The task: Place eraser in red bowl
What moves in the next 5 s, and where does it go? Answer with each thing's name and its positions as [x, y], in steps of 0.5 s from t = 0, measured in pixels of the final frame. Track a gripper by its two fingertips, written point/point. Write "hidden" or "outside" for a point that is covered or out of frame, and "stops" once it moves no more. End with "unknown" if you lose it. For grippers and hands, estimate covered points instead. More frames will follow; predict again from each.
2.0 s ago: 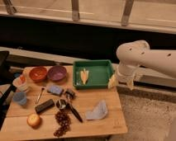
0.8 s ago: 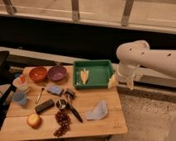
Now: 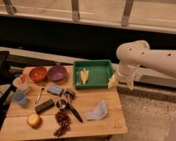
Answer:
robot's right gripper: [111, 87]/[131, 88] [107, 86]/[127, 86] [89, 82]/[108, 79] [83, 82]/[102, 78] [77, 82]/[95, 78] [63, 84]/[80, 79] [52, 89]/[69, 82] [53, 88]/[70, 82] [48, 94]/[65, 87] [41, 101]/[58, 94] [39, 106]/[55, 99]

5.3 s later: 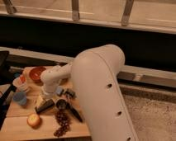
black rectangular eraser: [45, 106] [45, 106] [44, 107] [43, 108] [42, 108] [43, 96] [46, 82] [48, 76] [51, 76] [45, 73] [41, 71]
robot's right gripper: [40, 105]/[56, 99] [40, 105]/[57, 99] [42, 105]/[57, 99] [47, 104]/[52, 102] [47, 102]/[52, 101] [47, 92]/[52, 90] [51, 79]/[55, 77] [55, 69]/[59, 68] [59, 71]/[63, 70] [52, 69]/[56, 68] [48, 66]/[52, 66]

